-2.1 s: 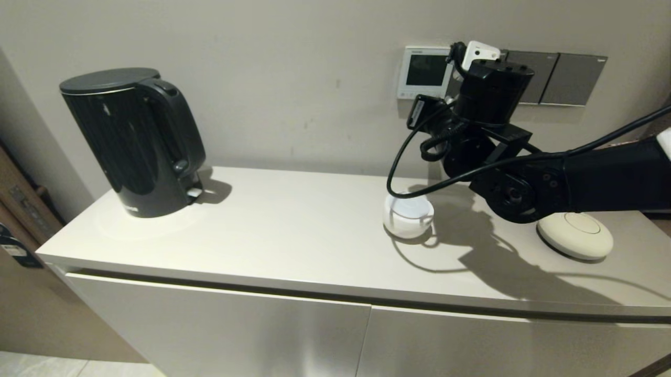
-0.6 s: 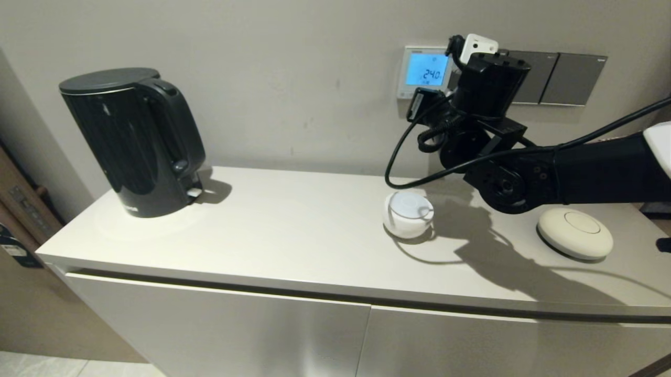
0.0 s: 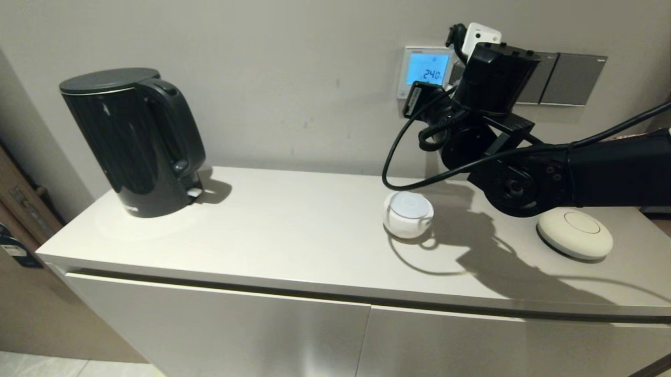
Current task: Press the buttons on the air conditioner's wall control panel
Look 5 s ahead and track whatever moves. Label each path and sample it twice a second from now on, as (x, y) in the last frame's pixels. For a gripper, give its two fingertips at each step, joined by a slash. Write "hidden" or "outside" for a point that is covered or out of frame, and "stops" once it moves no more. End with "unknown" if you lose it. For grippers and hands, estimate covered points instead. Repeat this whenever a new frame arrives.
right gripper: (446, 87)/(451, 87) (442, 90)/(447, 90) (438, 96)/(443, 96) (434, 98)/(440, 98) stops

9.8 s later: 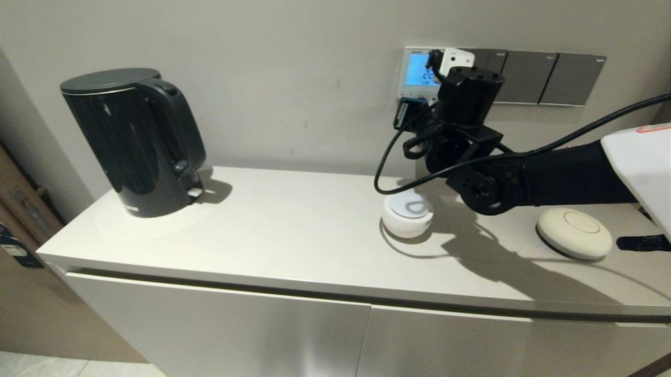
right gripper: (427, 98)/(432, 98) (441, 90)/(447, 90) (451, 79)/(457, 79) (465, 76)/(472, 76) outside outside outside outside outside outside outside

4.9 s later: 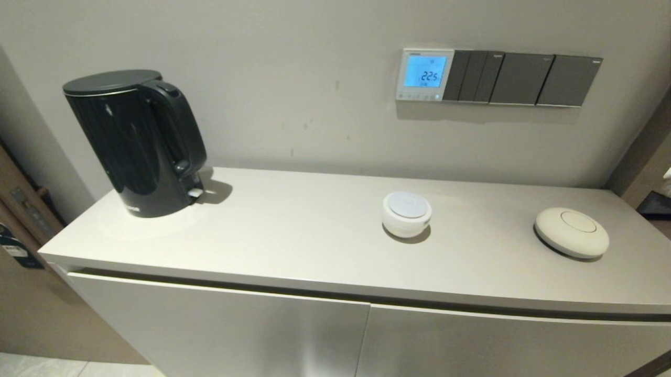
right gripper: outside outside outside outside outside outside (561, 94)/(569, 94) (503, 93)/(511, 93) (476, 96)/(483, 96) (464, 96)/(471, 96) (455, 97)/(461, 97)

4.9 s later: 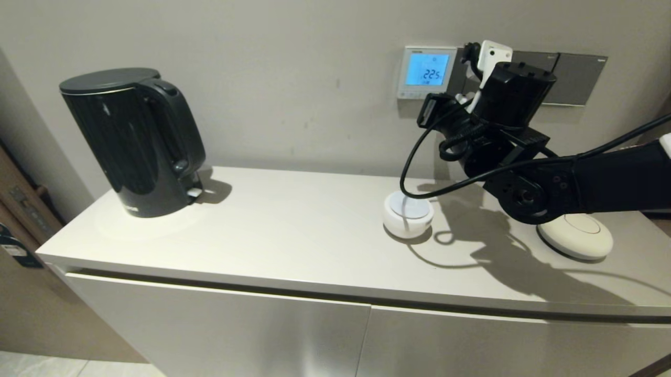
right gripper: (457, 96)/(463, 96) (450, 98)/(456, 98) (443, 99)/(449, 99) (455, 94)/(461, 94) (491, 85)/(498, 85) (603, 127)/(612, 128) outside outside outside outside outside

